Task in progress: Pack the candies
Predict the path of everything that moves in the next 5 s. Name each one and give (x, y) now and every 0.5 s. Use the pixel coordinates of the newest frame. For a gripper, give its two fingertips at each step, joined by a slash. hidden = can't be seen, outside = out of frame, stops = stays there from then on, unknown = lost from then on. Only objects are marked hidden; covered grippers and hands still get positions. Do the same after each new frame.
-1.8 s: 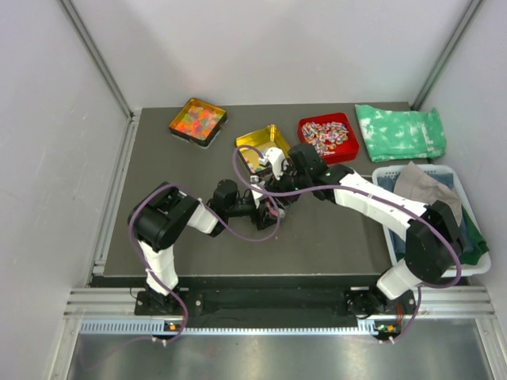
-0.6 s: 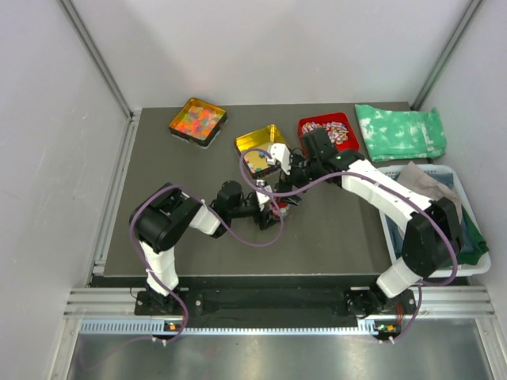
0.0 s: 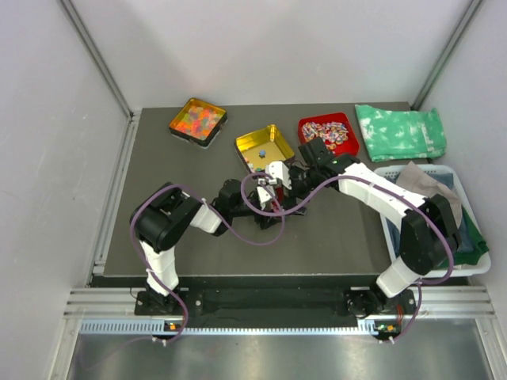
robot's right gripper: (284, 213)/(283, 187) (283, 211)/(282, 187) (281, 207)/(281, 188) (279, 205)/(281, 190) (275, 204)/(282, 190) (273, 206)/(287, 186) (279, 203)/(290, 180) (284, 210)/(286, 185) (282, 207)/(282, 181) (281, 204)/(281, 186) (277, 205)/(281, 188)

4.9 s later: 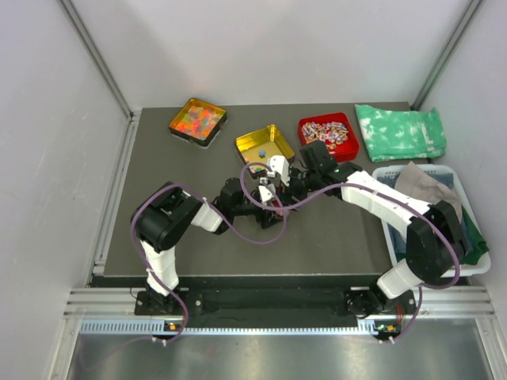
robot's right gripper: (279, 206)/(281, 188) (275, 203)/(284, 188) (273, 205)/(288, 184) (282, 202)/(291, 179) (289, 212)/(290, 186) (291, 211)/(290, 186) (289, 218)/(288, 193) (289, 212)/(290, 188) (286, 211)/(287, 187) (289, 214)/(290, 192) (291, 219)/(292, 197)

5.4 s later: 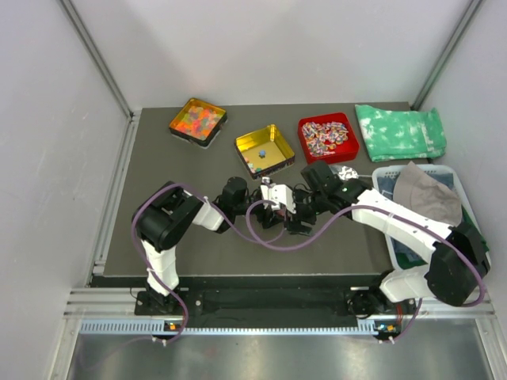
robot's right gripper: (289, 231)/(288, 210) (297, 234)/(295, 212) (299, 220)/(300, 193) (287, 214)/(287, 187) (289, 217)/(288, 190) (291, 220)/(291, 194) (286, 232)/(283, 205) (292, 212)/(294, 185) (286, 205)/(288, 184) (287, 204)/(288, 188) (285, 206)/(288, 189)

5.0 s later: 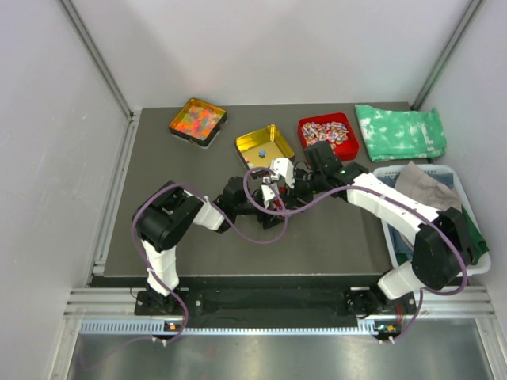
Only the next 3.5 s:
robot's left gripper: (282, 201)/(287, 220) (282, 201)/(287, 220) (282, 201)/(287, 220) (282, 201)/(287, 220) (275, 202)/(283, 224) (249, 184)/(260, 204) (176, 129)/(201, 141) unknown
robot's right gripper: (285, 206)/(288, 189) (287, 210)/(289, 191) (288, 212)/(291, 191) (303, 208)/(311, 182) (311, 204)/(323, 179) (329, 193)/(347, 171) (368, 160)/(403, 146) unknown

